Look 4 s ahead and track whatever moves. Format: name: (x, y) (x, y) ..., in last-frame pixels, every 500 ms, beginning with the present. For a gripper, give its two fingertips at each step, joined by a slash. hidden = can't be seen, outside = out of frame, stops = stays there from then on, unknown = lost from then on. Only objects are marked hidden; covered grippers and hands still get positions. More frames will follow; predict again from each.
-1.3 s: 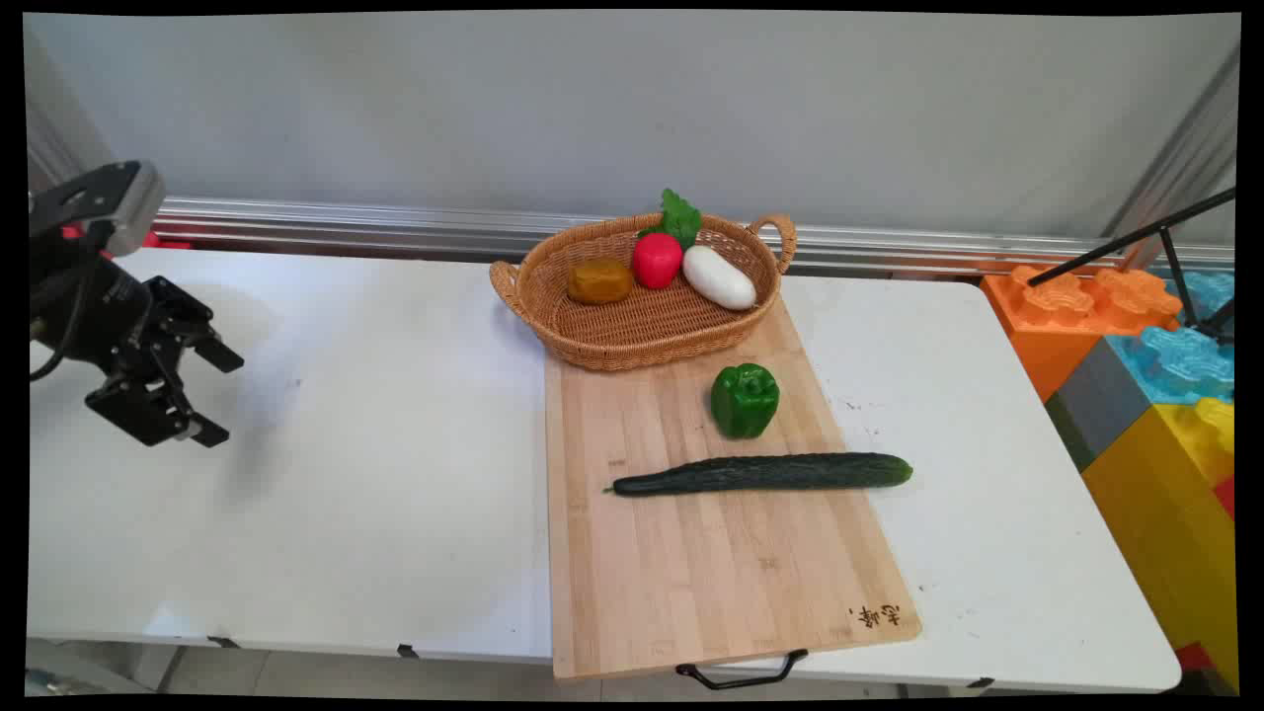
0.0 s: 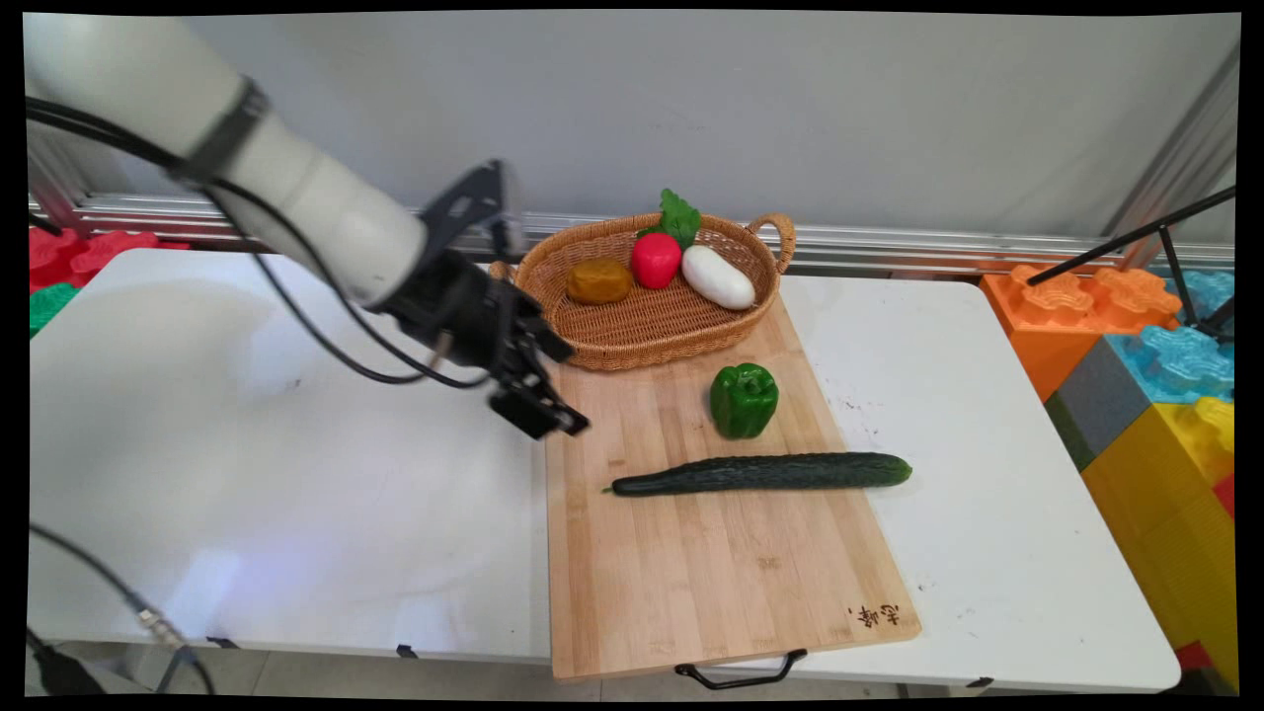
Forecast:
green cucumber: (762, 472) (762, 472) (762, 472) (763, 468) (766, 406) (770, 343) (739, 275) (682, 233) (679, 255)
black robot gripper: (585, 427)/(569, 354) (628, 451)/(613, 393) (672, 475)/(658, 432) (713, 494)/(699, 464) (714, 431)/(701, 402) (714, 369)/(704, 340) (688, 300)/(680, 272) (641, 255)/(637, 230) (640, 275)/(636, 251)

